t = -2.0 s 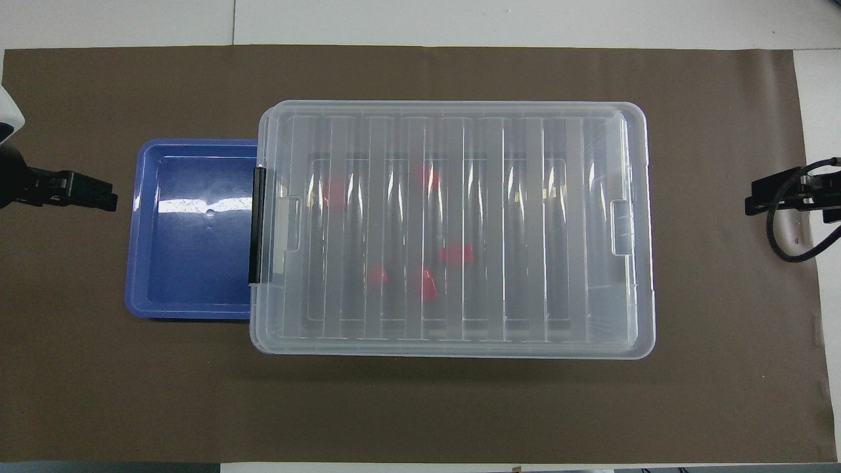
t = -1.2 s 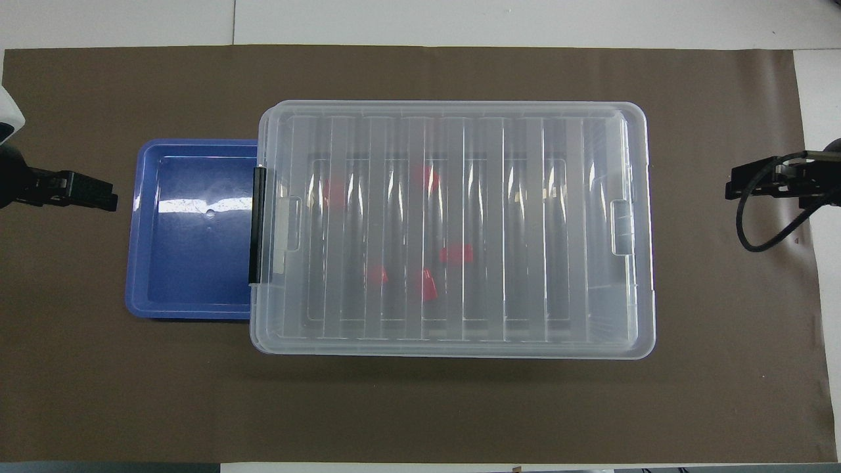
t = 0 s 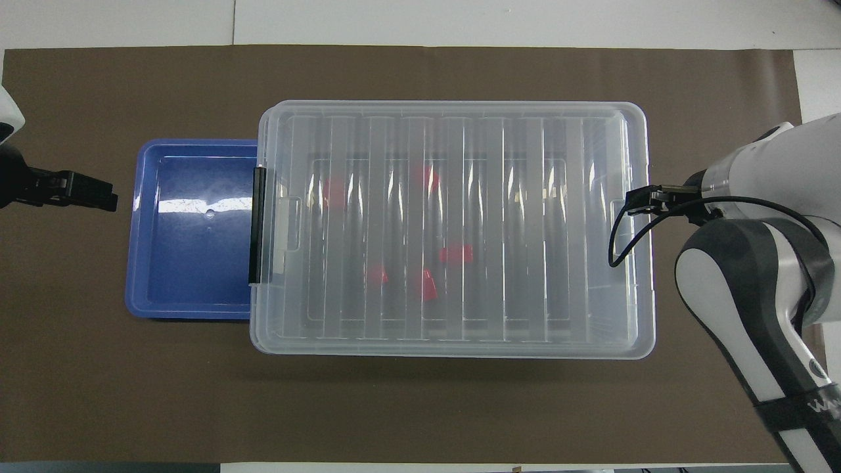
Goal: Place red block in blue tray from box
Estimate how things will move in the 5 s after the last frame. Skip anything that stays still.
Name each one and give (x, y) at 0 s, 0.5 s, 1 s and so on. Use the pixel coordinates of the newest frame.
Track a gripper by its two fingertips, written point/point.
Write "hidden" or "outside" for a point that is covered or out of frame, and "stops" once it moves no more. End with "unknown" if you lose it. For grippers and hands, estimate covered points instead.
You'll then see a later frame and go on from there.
clear plastic box lid: (453, 229) (455, 229) (488, 229) (515, 229) (551, 230) (581, 230) (591, 230) stops
robot's left gripper: (107, 201)/(37, 197) (107, 201)/(37, 197) (107, 201)/(37, 197) (106, 202)/(37, 198) (109, 203)/(39, 198) (183, 198)/(114, 191) (302, 201)/(241, 195) (349, 191)/(297, 191) (360, 193)/(313, 193) (356, 201)/(315, 201) (345, 191)/(329, 193)
robot's right gripper: (689, 215)/(633, 208) (690, 221)/(635, 216) (720, 218)/(665, 217) (747, 214)/(692, 218) (781, 213)/(726, 221) (810, 214)/(755, 225) (821, 216)/(766, 227) (828, 204)/(771, 216) (840, 198)/(773, 205) (809, 214)/(739, 219) (811, 215)/(740, 219)

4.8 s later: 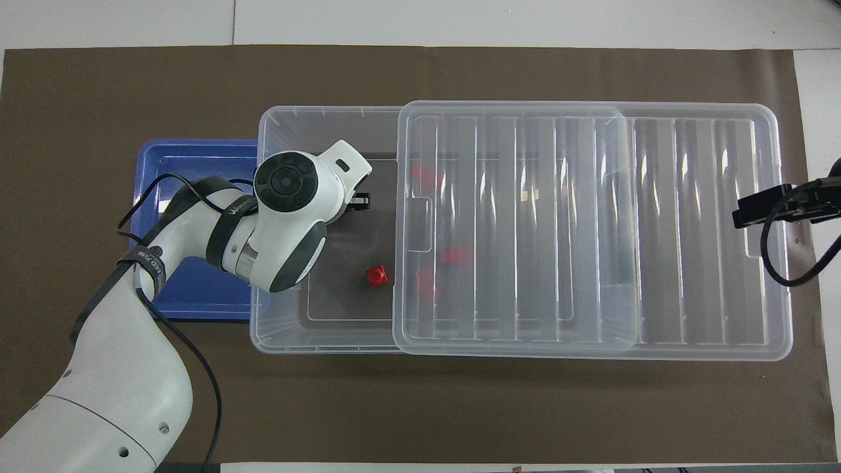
clear plastic box lid: (591, 230) (591, 230) (591, 230) (591, 230) (591, 230) (589, 230) (560, 229) (512, 228) (478, 229) (464, 229) (463, 229)
red block: hidden hidden hidden hidden (196, 191) (201, 202) (206, 205) stops
robot's left gripper: (348, 202)/(325, 203) (337, 187)/(320, 189) (304, 196)/(283, 198) (237, 201)/(216, 201) (201, 209)/(183, 209) (210, 215)/(194, 215) (217, 210)/(174, 210) (187, 189)/(131, 189) (147, 180)/(81, 177) (115, 197)/(41, 193) (112, 207)/(37, 203)
robot's right gripper: (811, 215)/(740, 219) (811, 215)/(740, 219) (812, 215)/(741, 219) (827, 211)/(810, 213) (803, 224)/(803, 224) (794, 225)/(794, 225) (754, 218)/(754, 218) (698, 218)/(697, 218) (663, 221)/(663, 221) (655, 222)/(655, 222) (655, 223)/(654, 223)

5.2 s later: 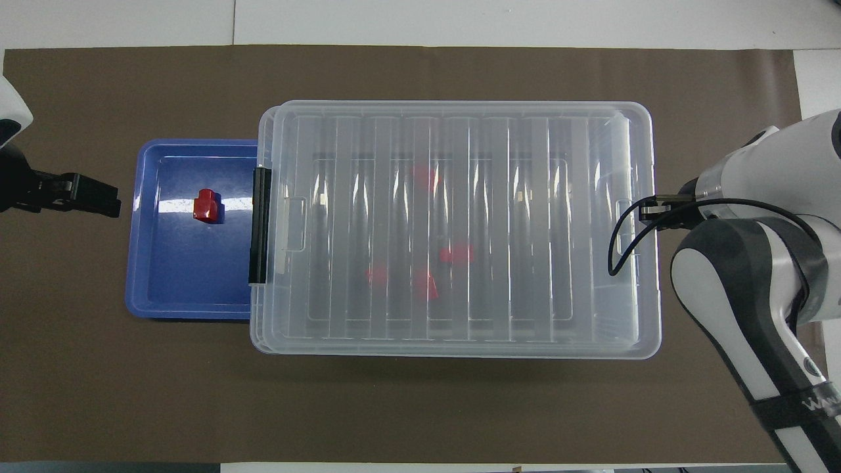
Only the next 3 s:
robot's left gripper: (110, 207)/(35, 203) (111, 207)/(37, 203) (107, 206)/(33, 203) (87, 206)/(13, 203) (78, 211)/(2, 207) (81, 222)/(6, 218) unknown
robot's right gripper: (655, 223)/(654, 223) (649, 223)/(648, 223) (665, 221)/(665, 221) (769, 228)/(719, 224) (828, 221)/(756, 211) (827, 216)/(754, 207) unknown

